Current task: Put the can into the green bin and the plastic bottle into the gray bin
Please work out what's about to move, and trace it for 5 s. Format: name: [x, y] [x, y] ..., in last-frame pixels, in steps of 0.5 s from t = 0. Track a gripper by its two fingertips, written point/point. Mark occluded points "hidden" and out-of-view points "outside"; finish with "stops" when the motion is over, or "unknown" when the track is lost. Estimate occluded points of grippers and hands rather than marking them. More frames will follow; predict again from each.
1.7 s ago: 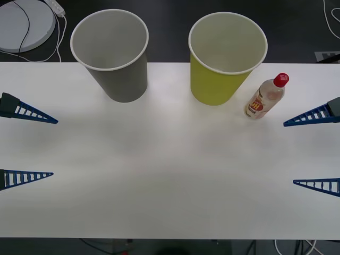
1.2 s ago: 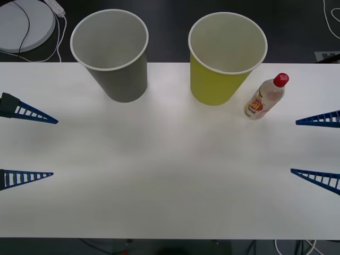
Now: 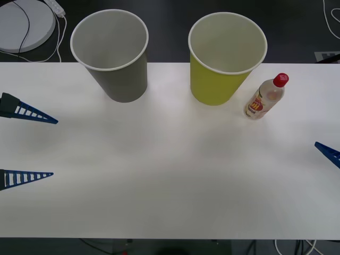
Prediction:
robot's right gripper: [318, 145]/outside [310, 137]/[334, 117] [300, 135]/[324, 115] [285, 129]/[310, 109] [271, 120]/[295, 102] [262, 112]/[287, 95] [256, 107]/[281, 91] [251, 102]/[276, 87] [247, 100]/[272, 85] [253, 94]/[264, 88] [256, 93]/[262, 89]

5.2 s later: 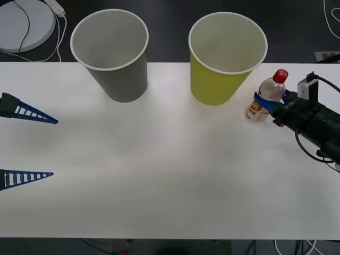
clear plastic bottle with red cap: [267, 98] [276, 102] [284, 108] [291, 114] [294, 114] [293, 109] [286, 101] [276, 89] [258, 72] [236, 57] [228, 41]
robot's right gripper: [257, 93]/[263, 89] [266, 96]/[272, 92] [273, 102]/[279, 98] [280, 109]/[285, 104] [283, 110]/[289, 104] [277, 103]/[283, 95] [268, 100]/[274, 91] [254, 86]/[260, 77] [237, 70]/[243, 62] [214, 56]/[219, 49] [206, 39]/[211, 32]

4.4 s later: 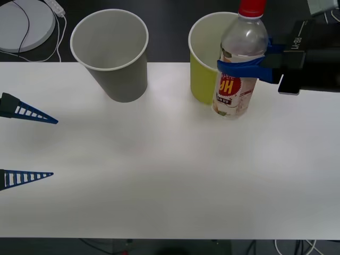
clear plastic bottle with red cap: [240, 59] [228, 45] [223, 26] [208, 10] [188, 4] [171, 0] [156, 0] [139, 0] [122, 0] [105, 0] [97, 0]
robot's right gripper: [219, 60]/[225, 52] [207, 44]/[212, 36] [205, 20]/[210, 12] [183, 4]/outside outside outside outside outside outside outside outside

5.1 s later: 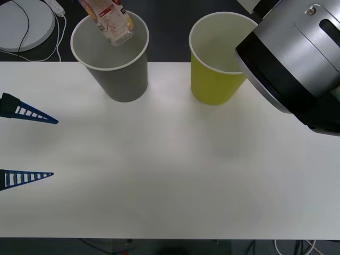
clear plastic bottle with red cap: [96, 0] [111, 50] [111, 53] [110, 54] stops
robot's right gripper: outside [70, 1]/outside [67, 4]/outside [70, 6]/outside [83, 14]/outside [99, 31]/outside [131, 48]/[148, 11] [165, 70]/[176, 27] [199, 101]/[205, 52] [235, 134]/[231, 82] [266, 158]/[256, 106]

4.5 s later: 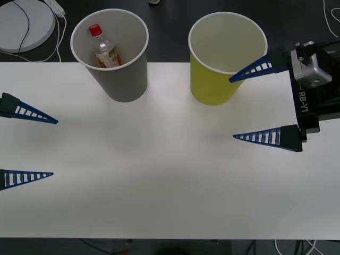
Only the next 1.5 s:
robot's right gripper: [237, 136]/[233, 84] [268, 160]/[257, 107] [302, 181]/[285, 128] [321, 195]/[302, 142]

